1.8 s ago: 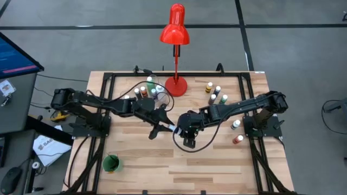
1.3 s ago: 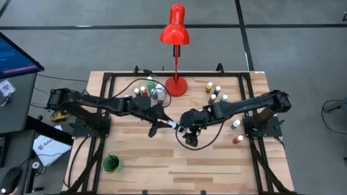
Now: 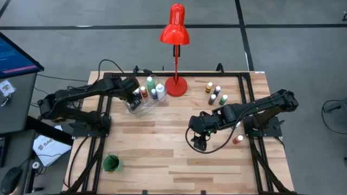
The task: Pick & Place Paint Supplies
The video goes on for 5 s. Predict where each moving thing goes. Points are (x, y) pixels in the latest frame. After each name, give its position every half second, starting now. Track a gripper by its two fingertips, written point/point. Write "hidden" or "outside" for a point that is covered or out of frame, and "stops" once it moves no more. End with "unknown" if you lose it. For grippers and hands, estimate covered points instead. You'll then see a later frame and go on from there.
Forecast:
robot's left gripper: (131, 95)/(133, 97) (130, 93)/(133, 96) (133, 94)/(135, 96) (133, 94)/(135, 97) (132, 94)/(136, 98) (131, 89)/(136, 94) (133, 83)/(138, 88) (133, 78)/(138, 83) (133, 72)/(137, 77) (134, 68)/(139, 73) (136, 68)/(140, 73)
robot's right gripper: (191, 140)/(194, 131) (192, 140)/(194, 131) (192, 140)/(194, 131) (192, 140)/(194, 131) (192, 140)/(194, 131) (192, 134)/(196, 125) (207, 112)/(212, 105) (211, 108)/(218, 104) (217, 114)/(225, 111) (230, 122)/(237, 118) (230, 121)/(236, 116)

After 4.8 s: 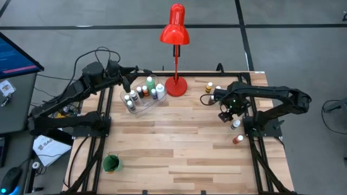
white paint bottle with dark label: (235, 125) (236, 125) (236, 126) (236, 126) (231, 125) (208, 115) (180, 99) (175, 96) (185, 110) (196, 124) (196, 125)
robot's left gripper: (136, 69)/(140, 73) (136, 69)/(140, 73) (136, 69)/(140, 74) (136, 69)/(140, 74) (136, 69)/(140, 74) (136, 69)/(140, 73) (139, 73)/(142, 78) (150, 78)/(151, 84) stops
robot's right gripper: (231, 121)/(238, 116) (230, 124)/(236, 118) (233, 131)/(238, 124) (238, 134)/(241, 129) (235, 132)/(237, 129) (210, 125)/(212, 122) (179, 102)/(181, 100) (179, 104)/(181, 102) (196, 124)/(198, 121) (197, 130)/(199, 127) (194, 130)/(197, 127)

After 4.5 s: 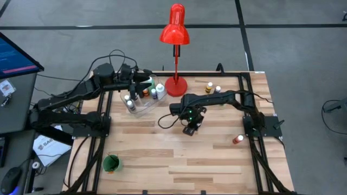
robot's right gripper: (197, 130)/(199, 127) (194, 130)/(197, 127) (202, 133)/(204, 129) (199, 134)/(202, 129) (191, 132)/(195, 125) (182, 120)/(185, 113) (201, 106)/(206, 98) (207, 131)/(211, 123) (202, 137)/(205, 129) (194, 136)/(198, 129) (191, 132)/(194, 126)

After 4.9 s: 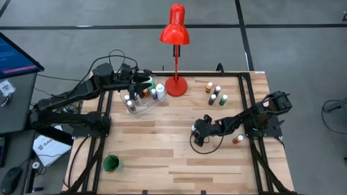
white paint bottle with dark label: (194, 129) (193, 129) (184, 127) (175, 127) hidden (169, 127) stops
robot's left gripper: (151, 79)/(152, 84) (151, 79)/(152, 84) (159, 93)/(160, 98) (155, 94)/(154, 100) (148, 91)/(147, 98) (149, 91)/(147, 98) (149, 90)/(147, 97) (149, 90)/(147, 97) (152, 93)/(152, 100) (165, 114)/(164, 122) (168, 118)/(167, 126)
robot's right gripper: (192, 133)/(195, 127) (190, 133)/(191, 130) (182, 133)/(182, 130) (173, 128)/(173, 125) (166, 131)/(165, 127) (167, 133)/(167, 125) (167, 130)/(167, 120) (169, 126)/(169, 117) (177, 115)/(178, 105) (206, 105)/(209, 94) (206, 106)/(210, 95)

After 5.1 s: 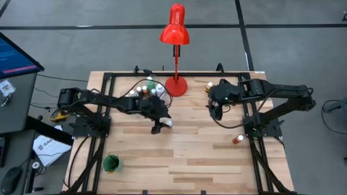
white paint bottle with dark label: (169, 125) (168, 124) (169, 123) (168, 124) (168, 124) (166, 118) (145, 92) (145, 97) (149, 99) (151, 100) (153, 99)
robot's left gripper: (170, 119)/(169, 126) (171, 117)/(170, 125) (172, 119)/(171, 127) (171, 120)/(171, 126) (171, 120)/(170, 126) (170, 116)/(170, 120) (149, 88)/(150, 91) (145, 93)/(148, 96) (149, 95)/(152, 97) (151, 97)/(154, 100) (153, 96)/(156, 99)

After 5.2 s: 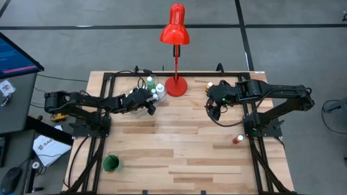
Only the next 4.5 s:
robot's left gripper: (153, 96)/(156, 99) (150, 89)/(155, 95) (144, 84)/(148, 89) stops
robot's right gripper: (205, 106)/(209, 96) (221, 97)/(230, 91) (222, 106)/(230, 102) (219, 105)/(227, 102) (221, 105)/(223, 104) (224, 106)/(224, 106) (225, 103)/(225, 103) (215, 104)/(215, 104) (192, 111)/(192, 111) (217, 115)/(221, 112)

